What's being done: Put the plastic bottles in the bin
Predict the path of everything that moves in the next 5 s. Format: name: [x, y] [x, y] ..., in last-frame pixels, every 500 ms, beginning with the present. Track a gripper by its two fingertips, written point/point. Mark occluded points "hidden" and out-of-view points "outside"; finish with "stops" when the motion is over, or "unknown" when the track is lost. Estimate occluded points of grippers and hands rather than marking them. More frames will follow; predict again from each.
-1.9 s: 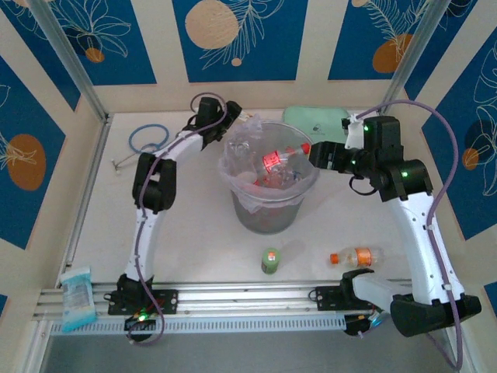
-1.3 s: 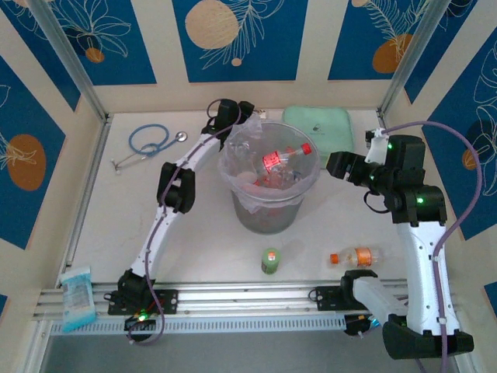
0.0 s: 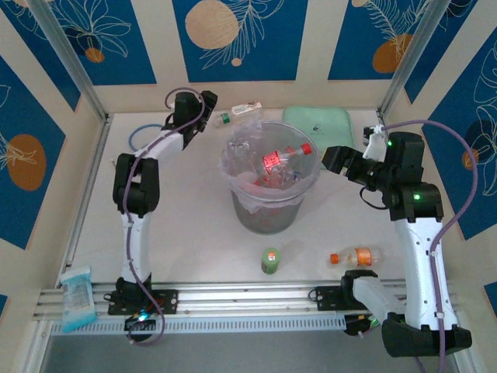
bin with plastic liner: [269, 174] [269, 174] [269, 174] [269, 174] [269, 174] [252, 173] [231, 173] [210, 172] [205, 172] stops
red-label cola bottle: [274, 161] [274, 161] [274, 161] [274, 161] [274, 161] [256, 160] [233, 158] [210, 157] [205, 156] stops
robot's left gripper: [206, 117]/[214, 99] [212, 132]/[218, 111] [224, 125]/[229, 106] [223, 124]/[225, 114] [222, 123]/[222, 120] [204, 120]/[210, 103] [166, 130]/[182, 116] [139, 170]/[158, 154] [143, 173]/[162, 156] [140, 171]/[161, 156] [138, 169]/[161, 155]
robot's right gripper: [326, 154]/[344, 161] [326, 158]/[345, 165] [330, 159]/[348, 166] [332, 158]/[351, 165] [332, 158]/[350, 165] [306, 161]/[321, 166] [270, 165]/[284, 168] [241, 143]/[258, 142] [247, 117]/[266, 112] [245, 131]/[263, 125] [243, 132]/[261, 126]

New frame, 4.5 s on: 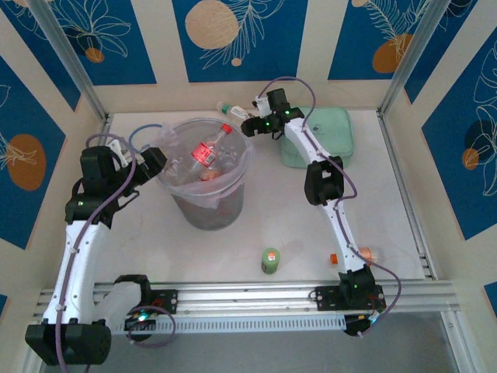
red-label cola bottle: [204, 155] [204, 154] [204, 154] [204, 154] [206, 156] [209, 159] [210, 161] [210, 161] [211, 161] [214, 161] [221, 161]
robot's left gripper: [140, 171]/[161, 156] [138, 169]/[161, 155] [137, 169]/[160, 155] [137, 167]/[160, 154] [137, 167]/[160, 154] [134, 170]/[158, 156] [132, 154]/[155, 140] [120, 118]/[139, 102] [151, 111]/[166, 97] [185, 107]/[197, 93] [205, 111]/[216, 99]
robot's right gripper: [245, 131]/[263, 125] [243, 132]/[261, 126] [238, 142]/[254, 134] [245, 129]/[265, 121] [242, 127]/[259, 120] [246, 129]/[254, 126] [247, 123]/[255, 121] [253, 104]/[266, 108] [245, 107]/[258, 114] [246, 110]/[258, 120] [247, 110]/[256, 119]

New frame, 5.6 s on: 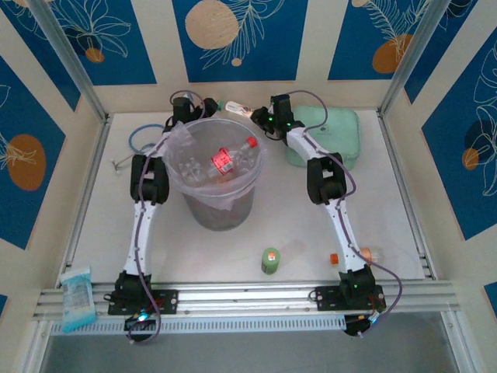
clear bottle with white and green label: [236, 111] [237, 125] hidden hidden hidden hidden hidden [268, 106] [249, 111] [211, 137] [200, 150]
robot's left gripper: [203, 117]/[214, 104] [170, 105]/[181, 90] [169, 119]/[180, 103] [152, 116]/[169, 101] [159, 128]/[174, 113] [154, 130]/[170, 115] [126, 121]/[147, 106] [134, 134]/[152, 120] [156, 161]/[174, 149] [162, 168]/[180, 157] [163, 168]/[181, 156]
robot's right gripper: [253, 117]/[255, 119] [250, 140]/[252, 141] [268, 148]/[270, 148] [267, 143]/[284, 143] [249, 135]/[265, 147] [241, 139]/[256, 152] [253, 134]/[262, 142] [299, 85]/[309, 92] [256, 96]/[267, 97] [223, 126]/[241, 125] [249, 100]/[268, 98]

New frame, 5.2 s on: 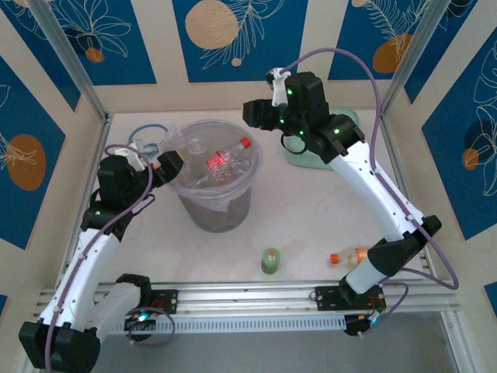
orange-capped bottle: [358, 257] [358, 257] [358, 257] [358, 257] [347, 246] [327, 202] [276, 153] [227, 142] [194, 153] [191, 158] [188, 162]
robot's left gripper: [162, 167]/[180, 156] [163, 166]/[182, 155] [164, 158]/[184, 148] [165, 153]/[184, 144] [165, 152]/[184, 143] [164, 157]/[183, 148] [161, 164]/[180, 153] [159, 166]/[177, 155] [157, 163]/[176, 151] [154, 154]/[175, 144] [163, 164]/[187, 157]
robot's right gripper: [248, 108]/[264, 106] [332, 178]/[362, 192] [366, 212]/[386, 235] [357, 226]/[376, 248] [344, 233]/[360, 254] [332, 195]/[343, 207] [278, 115]/[292, 120] [201, 122]/[214, 127] [182, 134]/[201, 139] [204, 127]/[227, 125] [247, 123]/[264, 121]

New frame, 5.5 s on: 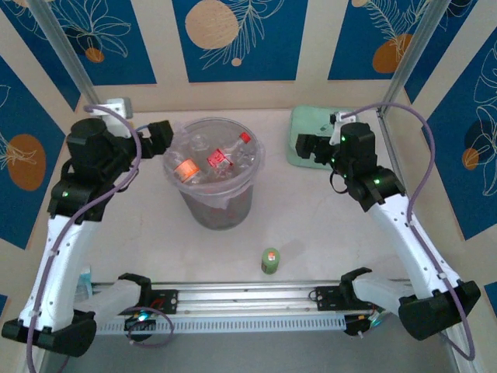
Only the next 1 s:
robot's left gripper: [135, 125]/[167, 122] [102, 189]/[134, 182] [121, 197]/[149, 190]
robot's right gripper: [303, 137]/[334, 139] [321, 180]/[348, 183] [318, 174]/[345, 177]

